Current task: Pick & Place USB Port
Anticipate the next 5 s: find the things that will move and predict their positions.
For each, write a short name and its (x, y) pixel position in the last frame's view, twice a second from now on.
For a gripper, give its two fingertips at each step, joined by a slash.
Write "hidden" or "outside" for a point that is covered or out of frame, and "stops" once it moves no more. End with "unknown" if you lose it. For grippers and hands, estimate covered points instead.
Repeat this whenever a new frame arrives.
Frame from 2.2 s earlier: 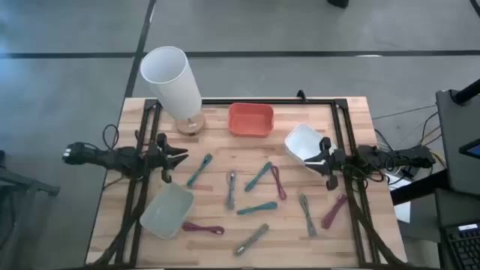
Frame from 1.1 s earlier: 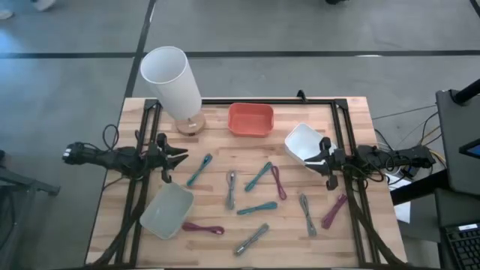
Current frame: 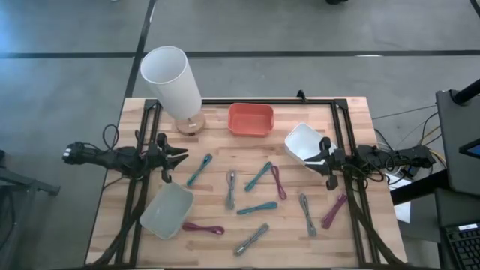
robot's left gripper: (188, 152)/(188, 156) (188, 152)/(188, 156) (187, 150)/(187, 154) (187, 151)/(188, 155) (187, 151)/(187, 156) (199, 152)/(198, 162) (213, 182)/(211, 192) (214, 210)/(212, 219) (211, 226)/(209, 235) (210, 226)/(208, 233) (214, 231)/(214, 232)
robot's right gripper: (305, 165)/(304, 162) (305, 165)/(304, 162) (305, 165)/(304, 161) (306, 164)/(305, 161) (306, 162)/(305, 155) (300, 162)/(299, 154) (286, 162)/(286, 154) (272, 164)/(273, 156) stops

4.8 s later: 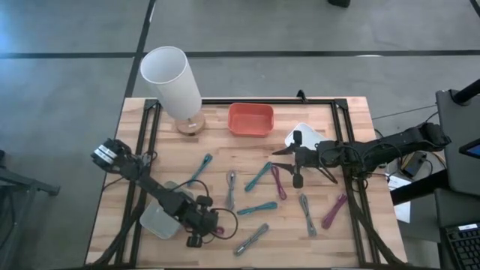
purple coiled USB cable: (203, 228) (212, 216) (194, 198) (172, 207) (169, 211) (171, 211) stops
robot's left gripper: (209, 231)/(209, 231) (223, 220)/(223, 221) (198, 194)/(198, 195) (177, 206)/(177, 207) (173, 205)/(173, 205) (177, 208)/(179, 209) (181, 207)/(183, 209) (201, 184)/(203, 186) (203, 165)/(206, 170) (196, 165)/(200, 170) (196, 166)/(200, 171)

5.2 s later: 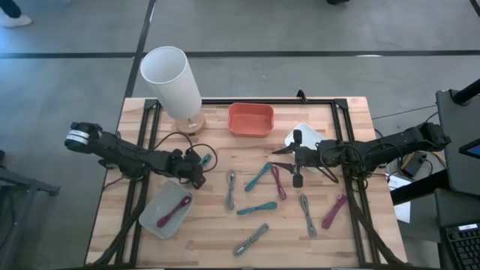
teal coiled USB cable: (199, 170) (198, 170) (212, 158) (227, 144) (243, 129) (254, 124) (251, 124) stops
robot's left gripper: (196, 167)/(200, 171) (198, 169)/(201, 171) (210, 162)/(211, 163) (225, 138)/(225, 138) (245, 128)/(245, 128) (254, 122)/(254, 123) (249, 123)/(249, 124) (247, 124)/(247, 126) (246, 122)/(247, 124) (247, 122)/(247, 124) (246, 134)/(247, 137)
robot's right gripper: (271, 163)/(272, 154) (271, 163)/(272, 154) (271, 163)/(272, 154) (273, 156)/(274, 148) (274, 155)/(276, 148) (278, 161)/(280, 155) (279, 166)/(280, 160) stops

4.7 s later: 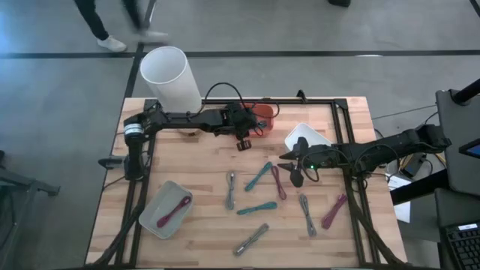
grey coiled USB cable: (307, 215) (307, 215) (307, 215) (307, 215) (307, 215) (307, 215) (310, 214) (303, 203) (298, 178) (301, 156) (305, 153)
robot's left gripper: (246, 126)/(247, 128) (240, 140)/(241, 143) (226, 147)/(227, 149) (222, 148)/(223, 150) (223, 147)/(224, 150) stops
robot's right gripper: (277, 165)/(279, 158) (278, 165)/(279, 159) (282, 169)/(284, 163) (295, 187)/(298, 183) (301, 201)/(305, 197) (302, 208)/(307, 205) (304, 207)/(307, 205) (297, 199)/(297, 199) (292, 171)/(293, 170) (293, 152)/(293, 151) (300, 136)/(300, 135)

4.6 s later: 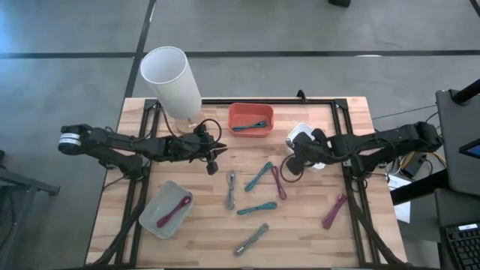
grey coiled USB cable: (301, 152) (306, 153) (310, 153) (312, 154) stops
robot's left gripper: (226, 145)/(227, 147) (226, 145)/(227, 147) (226, 145)/(227, 147) (226, 145)/(227, 148) (226, 145)/(227, 148) (226, 145)/(227, 148) (226, 147)/(227, 149) (224, 159)/(225, 161) (224, 166)/(227, 171) (232, 175)/(235, 180) (230, 177)/(233, 181)
robot's right gripper: (293, 149)/(293, 148) (303, 135)/(303, 135) (304, 144)/(305, 143) (305, 149)/(306, 149) (306, 151)/(306, 150) (304, 152)/(306, 149) (299, 148)/(303, 143) (288, 145)/(292, 139) (288, 147)/(292, 141) stops

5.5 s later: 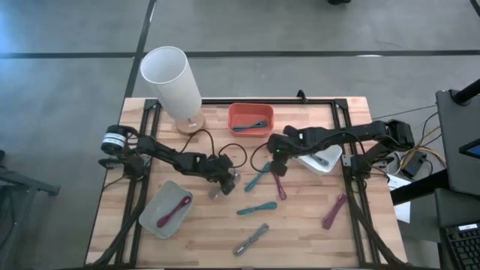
grey coiled USB cable: (225, 186) (228, 173) (236, 163) (246, 161) (248, 161) (249, 160) (251, 160) (273, 157) (296, 153) (310, 151) (311, 153)
robot's left gripper: (233, 178)/(233, 178) (237, 166)/(237, 167) (241, 154)/(241, 155) (252, 154)/(252, 155) (253, 154)/(253, 155) (252, 154)/(253, 155) (250, 154)/(251, 159) stops
robot's right gripper: (273, 155)/(275, 150) (258, 173)/(258, 168) (260, 169)/(260, 163) (253, 166)/(253, 160) (249, 160)/(250, 154) (249, 157)/(249, 157) (251, 157)/(252, 157) (269, 153)/(269, 152) (312, 140)/(312, 140) (320, 142)/(321, 141) (317, 145)/(317, 144)

